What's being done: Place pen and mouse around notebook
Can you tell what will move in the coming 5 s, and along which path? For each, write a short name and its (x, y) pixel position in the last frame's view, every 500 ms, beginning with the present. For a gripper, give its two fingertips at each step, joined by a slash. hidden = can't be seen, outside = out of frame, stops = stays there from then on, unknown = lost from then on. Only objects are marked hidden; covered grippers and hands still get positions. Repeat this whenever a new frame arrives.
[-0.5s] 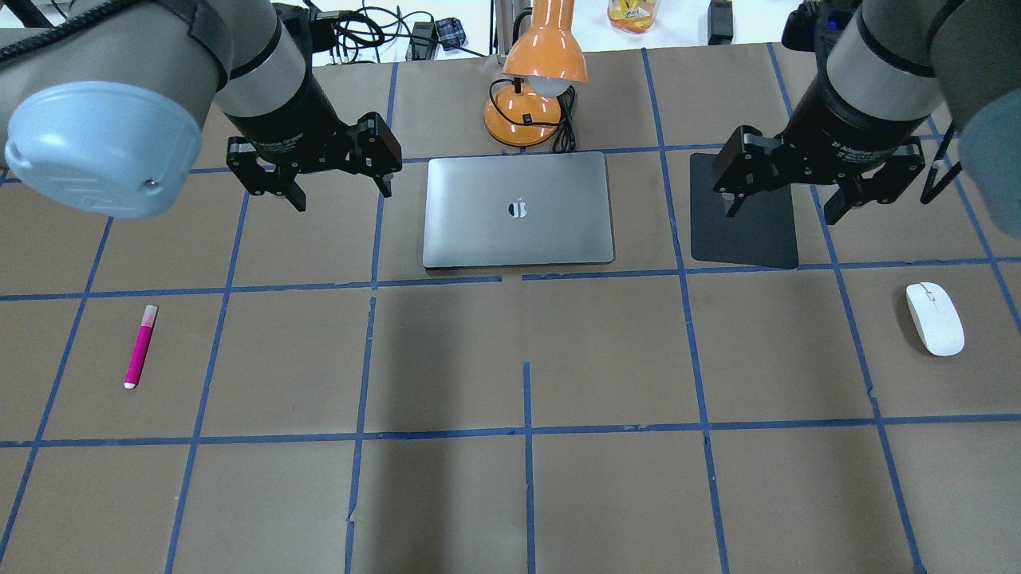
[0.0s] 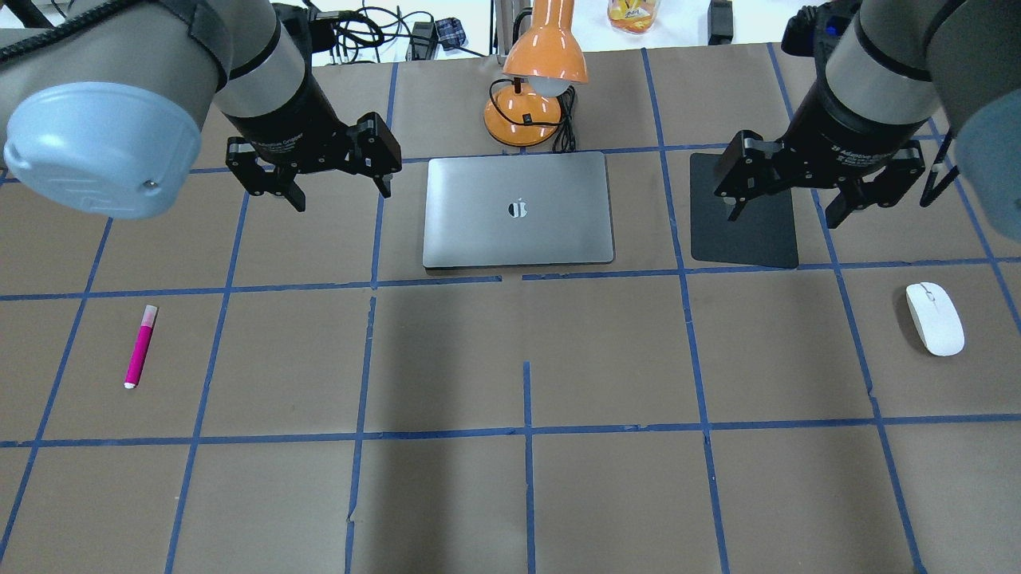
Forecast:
pink marker pen: (140, 346) (140, 346) (140, 346) (140, 346) (140, 346) (140, 346) (140, 346) (152, 327) (207, 283) (322, 301) (438, 319)
robot's left gripper: (306, 204)/(384, 190) (283, 199)/(360, 188) (190, 220)/(261, 211) (115, 266)/(176, 264) (107, 319)/(158, 322) (123, 336)/(159, 336) (142, 340)/(152, 340) (148, 328)/(157, 328) (201, 254)/(213, 251) (337, 234)/(348, 227) (480, 287)/(486, 278)
robot's right gripper: (732, 215)/(823, 222) (786, 224)/(876, 239) (907, 254)/(993, 273) (958, 304)/outside (955, 309)/outside (941, 313)/(1007, 316) (929, 312)/(992, 315) (909, 310)/(969, 310) (901, 313)/(959, 308) (900, 318)/(957, 312) (899, 321)/(955, 315)

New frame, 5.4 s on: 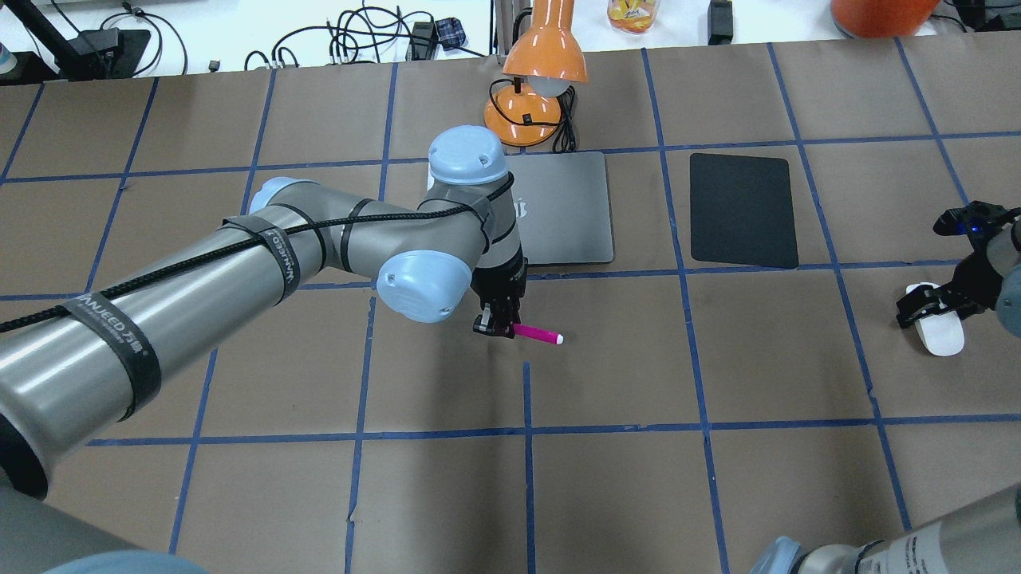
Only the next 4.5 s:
white computer mouse: (935, 319) (939, 314) (940, 303) (913, 251) (830, 204) (773, 182) (754, 192) (744, 194) stops
robot's left gripper: (508, 333)/(512, 324) (519, 345)/(521, 336) (509, 319)/(527, 280) (438, 259)/(492, 220) (352, 218)/(426, 202) (278, 204)/(356, 192) (272, 202)/(351, 191) stops
robot's right gripper: (902, 322)/(954, 318) (910, 323)/(948, 319) (920, 307)/(959, 303) (889, 256)/(928, 252) (799, 197)/(838, 196) (745, 180)/(781, 181) (730, 194)/(765, 196) (725, 192)/(760, 195) (716, 175)/(772, 178) (723, 178)/(790, 184)

